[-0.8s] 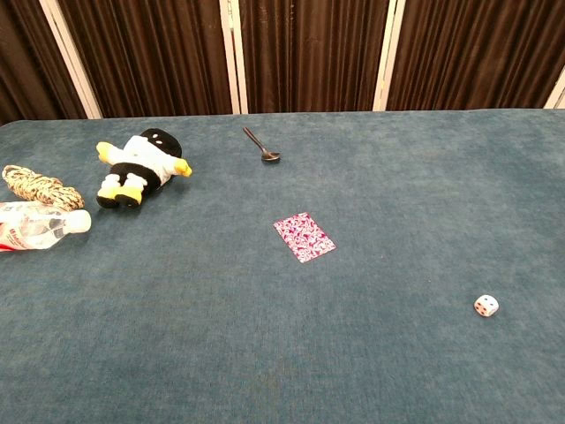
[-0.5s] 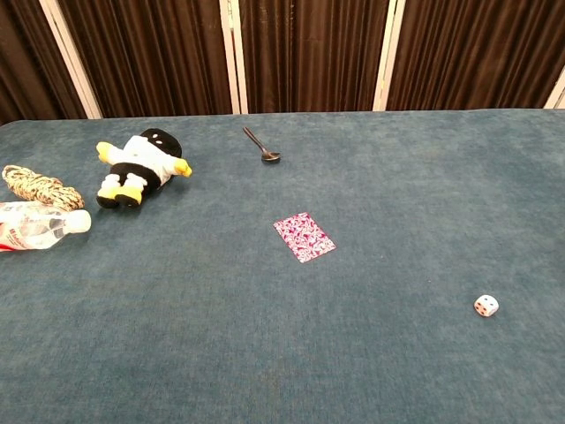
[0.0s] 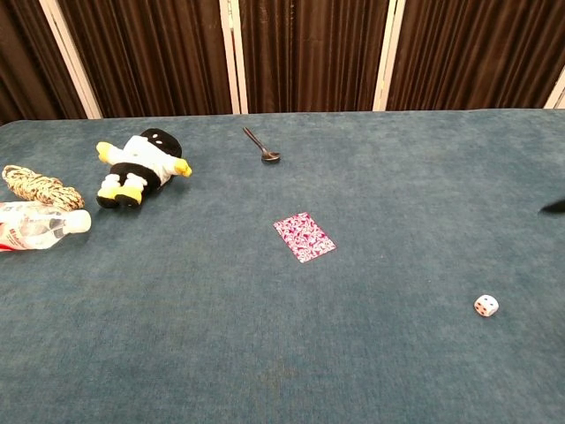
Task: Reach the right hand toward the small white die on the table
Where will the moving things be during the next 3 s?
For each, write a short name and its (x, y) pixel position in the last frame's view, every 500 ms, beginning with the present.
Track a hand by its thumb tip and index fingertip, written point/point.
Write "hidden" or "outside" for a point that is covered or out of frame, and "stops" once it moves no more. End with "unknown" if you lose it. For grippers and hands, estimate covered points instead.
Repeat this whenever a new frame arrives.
small white die: (486, 306) (486, 306) (486, 306) (486, 306) (489, 300) (497, 301) (499, 301)
black robot hand: (563, 265)/(541, 210) (563, 327)/(486, 284) (551, 325)/(469, 289) (558, 329)/(477, 293) (563, 331)/(488, 291) (563, 329)/(510, 289) (563, 264)/(525, 214)

